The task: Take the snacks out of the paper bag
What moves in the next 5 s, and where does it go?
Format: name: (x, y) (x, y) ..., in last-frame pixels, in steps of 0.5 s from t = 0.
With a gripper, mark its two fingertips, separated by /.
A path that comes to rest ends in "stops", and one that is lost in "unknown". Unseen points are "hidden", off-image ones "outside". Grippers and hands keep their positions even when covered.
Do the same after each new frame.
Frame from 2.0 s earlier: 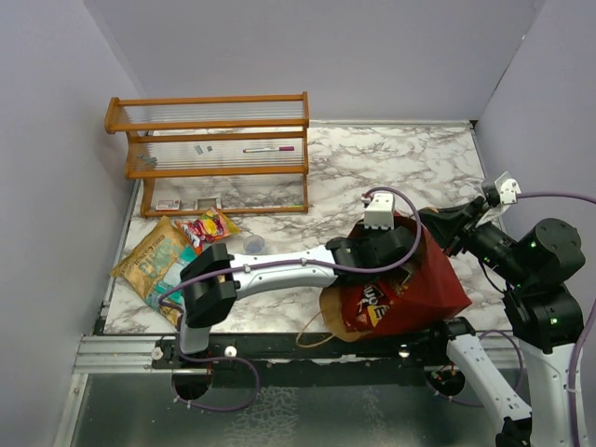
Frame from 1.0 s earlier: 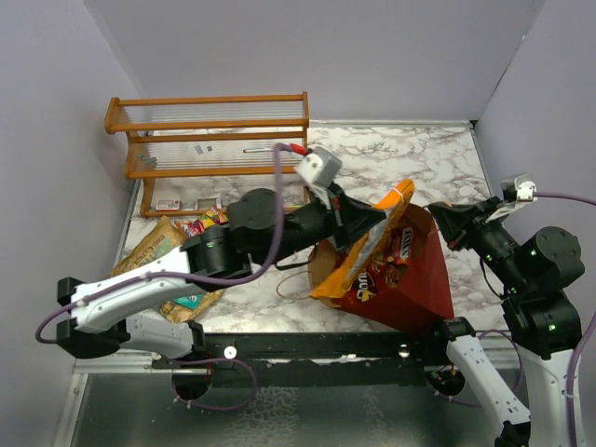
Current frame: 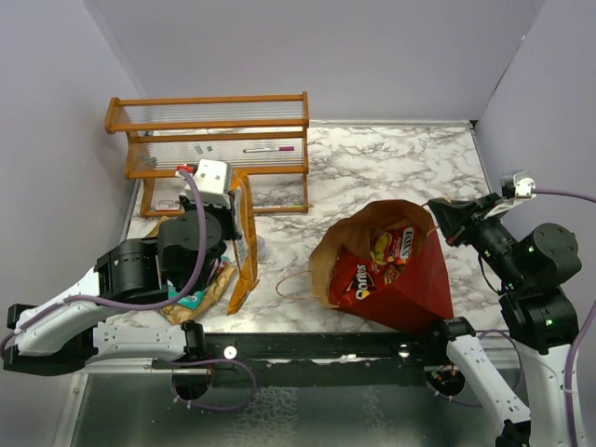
red paper bag: (385, 265) (385, 265) (385, 265) (385, 265) (385, 265) (383, 266) (377, 270) (376, 274) (381, 277) (384, 277) (386, 278)
orange chip bag: (245, 241) (246, 229) (181, 227) (156, 238) (175, 246) stops
small red snack packet: (389, 273) (389, 273) (389, 273) (389, 273) (389, 273) (387, 272) (378, 271) (374, 274) (374, 277) stops
Fox's candy packet: (393, 245) (393, 245) (393, 245) (393, 245) (393, 245) (392, 245) (385, 247) (380, 249) stops
robot's left gripper: (231, 192)/(231, 192) (225, 171)/(225, 171) (163, 167)/(164, 167) (142, 202)/(142, 202) (188, 206)/(193, 206) (200, 188)/(226, 186) (282, 214)/(295, 216) (322, 281)/(334, 288) (321, 293)/(338, 296) (329, 300)/(346, 301) (329, 305)/(341, 304)
robot's right gripper: (431, 199)/(432, 198) (431, 198)/(431, 198) (431, 198)/(431, 198) (431, 198)/(431, 198) (433, 200)/(433, 200) (432, 200)/(433, 200) (385, 237)/(385, 237) (382, 255)/(382, 255) (389, 249)/(389, 249) (393, 247)/(393, 246) (395, 247)/(396, 246)

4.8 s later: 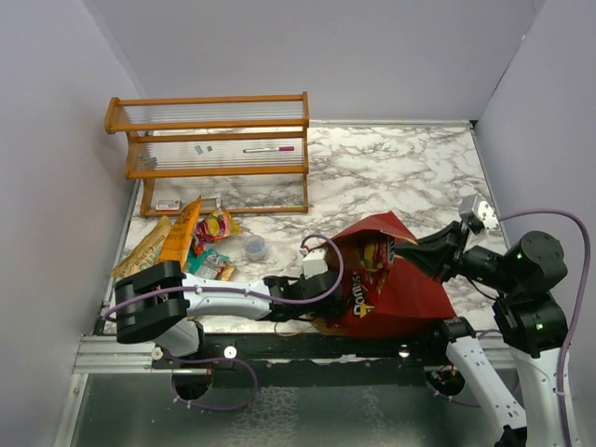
red paper bag: (386, 278) (387, 277) (385, 272) (392, 265) (395, 261) (402, 256) (402, 256) (401, 256) (392, 245) (370, 232) (352, 248)
red Doritos bag: (359, 291) (366, 283) (370, 268) (365, 240) (263, 252) (300, 287) (311, 284) (282, 286) (267, 286) (259, 287) (255, 289)
small red snack packet: (376, 279) (383, 278) (394, 277) (402, 284) (402, 282) hidden (410, 271) (410, 271) hidden hidden hidden
Fox's candy packet: (377, 254) (381, 250) (387, 249) (394, 250) (392, 250) (413, 243) (414, 243) (413, 243) (405, 228) (382, 215) (349, 230)
robot's left gripper: (330, 305)/(345, 305) (335, 301)/(335, 301) (379, 265)/(379, 265) (367, 226)/(367, 226) (277, 234)/(277, 234) (302, 291)/(302, 291) (319, 274)/(319, 274) (262, 280)/(262, 280) (227, 277)/(235, 276) (217, 280)/(245, 271) (239, 261)/(266, 255)
robot's right gripper: (395, 247)/(395, 246) (398, 244)/(398, 244) (419, 219)/(420, 219) (451, 199)/(452, 199) (467, 192)/(468, 192) (465, 190)/(466, 190) (465, 191)/(465, 191) (465, 191)/(465, 191) (428, 183)/(429, 183) (378, 152)/(378, 151) (369, 231)/(369, 231)

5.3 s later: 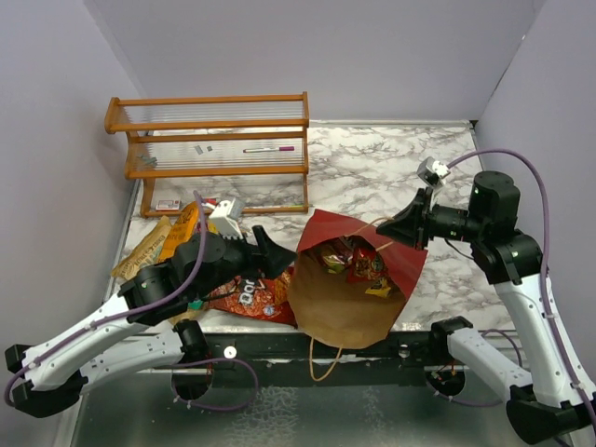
red paper bag: (355, 277) (359, 276) (359, 276) (360, 276) (367, 275) (381, 272) (386, 271) (388, 274) (389, 277) (391, 282) (392, 287)
small yellow packet: (378, 289) (379, 288) (379, 288) (379, 288) hidden (357, 291) (306, 270) (281, 257) (286, 248) stops
small red snack packet: (367, 264) (369, 264) (371, 262) (373, 261) (378, 260) (387, 261) (393, 262) (395, 264) (397, 265) (400, 266) (399, 271)
Fox's candy packet: (334, 254) (335, 254) (335, 254) (336, 254) (340, 253) (348, 253) (353, 254) (356, 257) (359, 259) (362, 263) (364, 267)
robot's left gripper: (274, 253)/(297, 256) (344, 306)/(361, 328) (370, 297)/(379, 318) (377, 279)/(384, 304) (388, 285)/(388, 286) (363, 289)/(363, 290) (287, 254)/(287, 254) (278, 263)/(279, 264) (279, 234)/(280, 235) (278, 239)/(295, 242) (297, 249)/(307, 256)
robot's right gripper: (377, 228)/(377, 228) (379, 225)/(379, 224) (384, 225)/(384, 225) (386, 227)/(386, 226) (391, 231)/(391, 230) (413, 220)/(413, 220) (421, 213)/(421, 213) (422, 214)/(423, 214) (424, 215)/(425, 215) (419, 224)/(420, 224) (407, 245)/(407, 245)

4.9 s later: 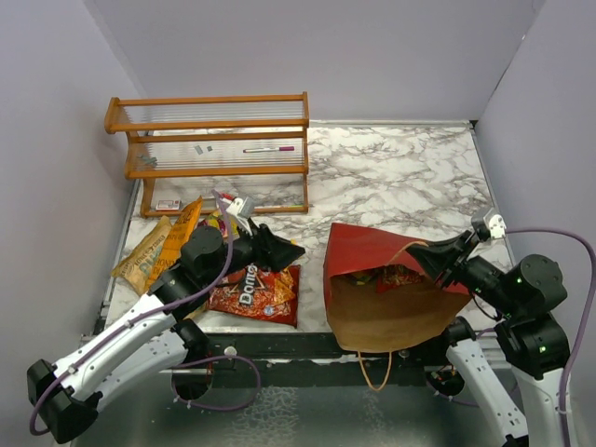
small red snack packet: (399, 271) (399, 271) (399, 271) (399, 271) hidden hidden (396, 285) (381, 320) (338, 283) (273, 235) (286, 252)
robot's left gripper: (293, 243)/(305, 249) (346, 308)/(353, 321) (382, 310)/(398, 328) (372, 282)/(389, 295) (373, 265)/(395, 278) (388, 264)/(390, 265) (380, 278)/(382, 279) (362, 320)/(364, 323) (313, 274)/(315, 277) (258, 253)/(261, 254) (263, 266)/(265, 266)
robot's right gripper: (407, 244)/(408, 244) (409, 235)/(409, 234) (412, 233)/(413, 233) (411, 234)/(412, 234) (408, 235)/(409, 235) stops

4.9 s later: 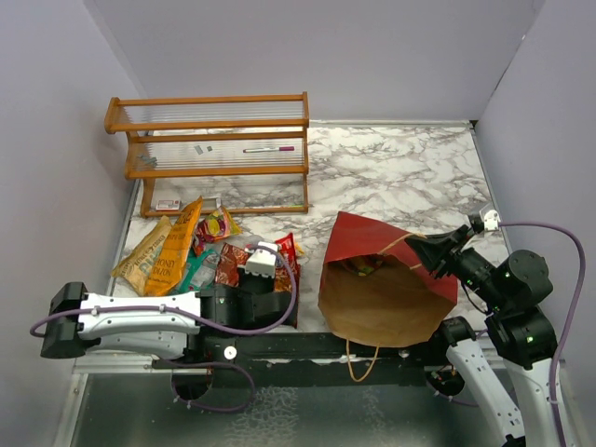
red paper bag: (386, 280) (386, 280) (386, 280) (386, 280) (386, 280) (386, 280) (386, 280) (386, 280) (387, 277) (387, 266) (389, 270)
small yellow packet: (286, 254) hidden (276, 257) stops
small red snack packet: (282, 260) (303, 220) (297, 234) stops
Fox's candy packet: (364, 260) (364, 260) (364, 260) (364, 260) (364, 260) (364, 260) hidden hidden hidden hidden (372, 283)
robot's left gripper: (263, 271)/(266, 271) (287, 231)/(289, 232) (283, 237)/(291, 237) (272, 213)/(290, 213) (313, 241)/(327, 246) (380, 308)/(399, 328) (357, 280)/(374, 298) (353, 257)/(373, 274) (362, 238)/(379, 254) (361, 238)/(363, 240) (374, 283)/(376, 286)

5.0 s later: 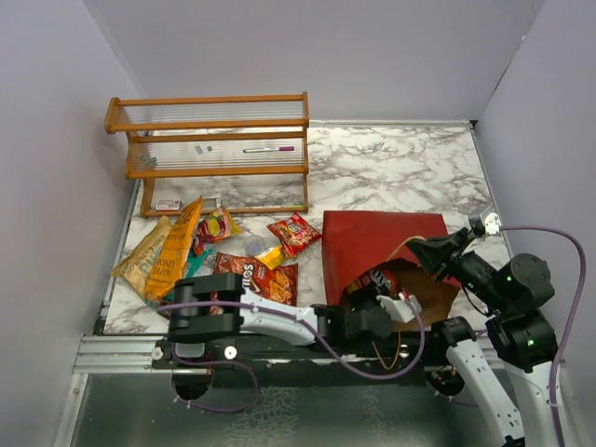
red paper bag: (389, 270) (389, 270) (389, 270) (389, 270) (389, 270) (390, 268) (393, 269) (364, 253) (382, 250) (390, 249) (392, 249)
Fox's candy packet: (372, 283) (370, 297) (301, 241) (273, 257) (269, 264) (271, 271) (267, 278) stops
robot's left gripper: (374, 282)/(376, 285) (367, 301)/(369, 306) (300, 242)/(304, 246) (281, 253)/(285, 255) (277, 261)/(282, 264) (275, 252)/(305, 264) (263, 246)/(295, 255) (253, 250)/(282, 256) (252, 254)/(283, 261) (258, 256)/(290, 264) (262, 251)/(295, 262)
robot's right gripper: (406, 238)/(407, 238) (406, 238)/(407, 238) (406, 238)/(406, 237) (405, 237)/(405, 237) (405, 237)/(405, 237) (405, 237)/(405, 237) (410, 198)/(411, 198) (409, 180)/(410, 180) (449, 190)/(450, 190) (470, 205)/(470, 205) (468, 202)/(486, 213)

